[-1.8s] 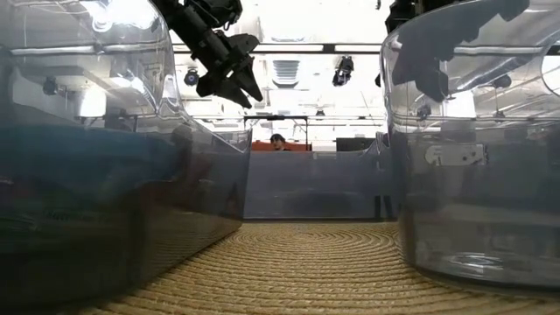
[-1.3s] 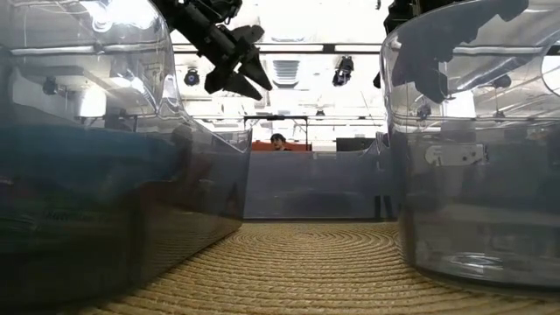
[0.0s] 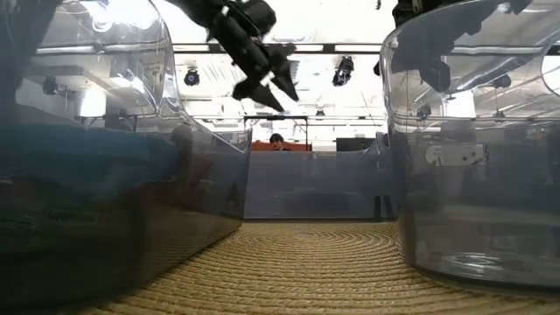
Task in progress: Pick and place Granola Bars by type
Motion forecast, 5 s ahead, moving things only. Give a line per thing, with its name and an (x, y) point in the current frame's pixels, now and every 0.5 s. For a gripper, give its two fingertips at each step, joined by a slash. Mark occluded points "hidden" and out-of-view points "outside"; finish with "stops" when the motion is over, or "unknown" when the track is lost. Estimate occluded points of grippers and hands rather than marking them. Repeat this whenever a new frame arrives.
robot's left gripper: (282, 108)/(295, 99) (297, 127)/(312, 120) (303, 146)/(321, 140) (307, 159)/(325, 153) (304, 174)/(322, 170) (300, 178)/(319, 175) (301, 160)/(318, 158) (294, 160)/(308, 159) (283, 161)/(296, 162) (294, 157)/(309, 155) (289, 166)/(304, 164)
robot's right gripper: (374, 74)/(374, 74) (381, 67)/(381, 67) (382, 67)/(382, 67) (386, 72)/(386, 72) stops

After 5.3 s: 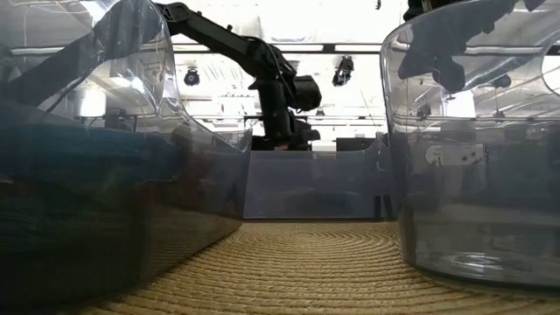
robot's left gripper: (277, 179)/(292, 179) (305, 160)/(320, 155) (331, 153)/(331, 153) (322, 169)/(322, 169) (325, 163)/(325, 163) (305, 168)/(305, 168) (299, 182)/(299, 182) (301, 180)/(301, 180) (307, 104)/(307, 104) (286, 48)/(286, 48) (251, 50)/(251, 50)
robot's right gripper: (387, 79)/(387, 79) (387, 81)/(387, 81) (387, 81)/(387, 81) (387, 81)/(387, 81) (387, 81)/(387, 81) (387, 81)/(387, 81) (387, 81)/(387, 81) (387, 82)/(387, 82) (379, 107)/(379, 107) (351, 130)/(352, 130) (343, 153)/(343, 153)

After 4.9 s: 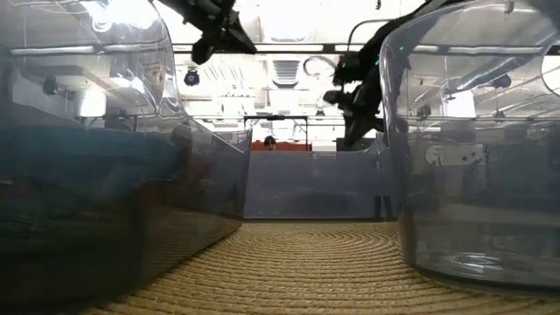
robot's right gripper: (344, 147)/(344, 147) (333, 170)/(333, 170) (329, 172)/(329, 172) (328, 174)/(328, 174) (337, 184)/(337, 184) (332, 178)/(332, 178) (320, 167)/(320, 167) (317, 125)/(317, 125) (329, 108)/(328, 112) (331, 139)/(333, 147) (313, 151)/(332, 158)

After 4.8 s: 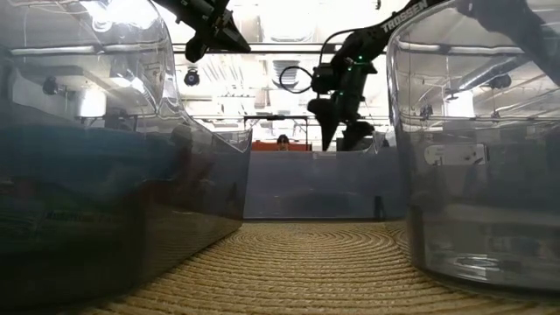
robot's right gripper: (324, 150)/(340, 157) (302, 161)/(322, 169) (306, 170)/(326, 176) (315, 160)/(331, 165) (313, 158)/(323, 162) (319, 156)/(330, 160) (343, 179)/(353, 181) (341, 181)/(349, 183) (340, 189)/(349, 190) (345, 201)/(354, 202) (348, 201)/(350, 202)

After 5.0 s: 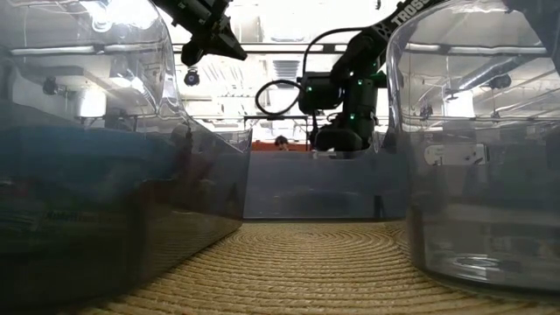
blue granola bar: hidden (322, 146) (312, 126) (316, 203) stops
robot's left gripper: (245, 57)/(245, 57) (245, 58)/(245, 58) (242, 62)/(242, 62) (242, 61)/(242, 61) (241, 63)/(241, 63) (239, 64)/(239, 64) (236, 48)/(236, 48) (232, 30)/(232, 30) (230, 35)/(230, 35) (225, 53)/(225, 48) (224, 101)/(220, 95)
robot's right gripper: (348, 201)/(350, 202) (338, 163)/(339, 163) (335, 115)/(335, 117) (327, 131)/(333, 142) (326, 128)/(334, 143) (330, 115)/(330, 118) (332, 48)/(332, 48) outside outside outside outside

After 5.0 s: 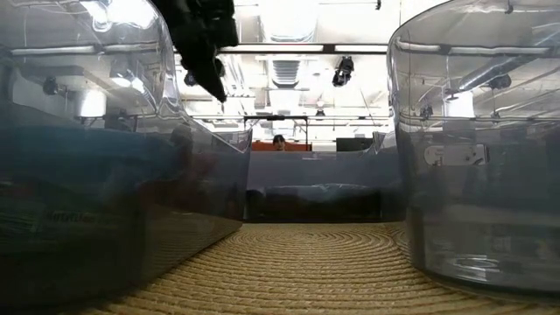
robot's left gripper: (224, 101)/(220, 95) (226, 154)/(217, 154) (233, 188)/(224, 190) (237, 194)/(228, 196) (231, 202)/(224, 204) (224, 199)/(223, 200) (228, 158)/(227, 158) (261, 91)/(261, 89) (265, 104)/(264, 102) (266, 166)/(266, 165) (256, 180)/(257, 171)

